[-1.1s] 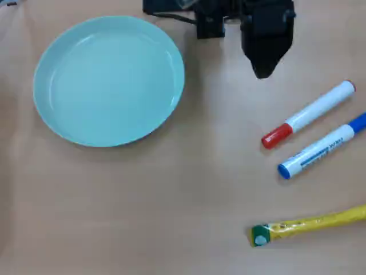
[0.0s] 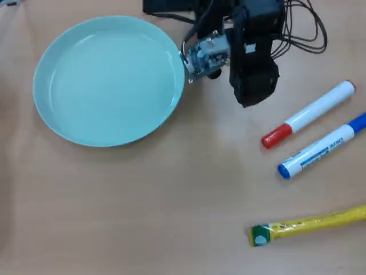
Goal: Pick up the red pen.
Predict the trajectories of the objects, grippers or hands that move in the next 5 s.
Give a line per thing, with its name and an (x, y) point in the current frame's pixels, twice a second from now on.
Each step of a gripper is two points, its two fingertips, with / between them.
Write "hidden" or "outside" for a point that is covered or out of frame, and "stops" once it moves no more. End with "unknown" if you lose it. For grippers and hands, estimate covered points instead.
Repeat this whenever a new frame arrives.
gripper: (246, 106)/(246, 106) (249, 106)/(249, 105) (274, 116)/(263, 99) (297, 102)/(280, 88) (321, 108)/(302, 95) (324, 112)/(307, 97) (310, 123)/(297, 107) (308, 125)/(296, 108) (304, 119)/(297, 110) (311, 116)/(304, 108) (311, 115)/(304, 107)

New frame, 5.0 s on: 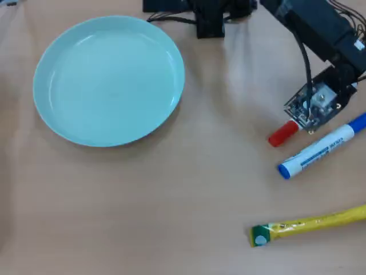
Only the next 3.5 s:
white pen with red cap: (315, 111) (313, 106) (306, 96) (296, 84) (287, 72) (277, 68) (269, 66) (268, 66)
gripper: (311, 115)/(304, 107) (314, 113)/(306, 105) (296, 105)/(294, 103) (283, 99)/(282, 97) (264, 95)/(263, 93) (252, 97)/(251, 95) (249, 94)/(248, 92) (249, 94)/(248, 92)

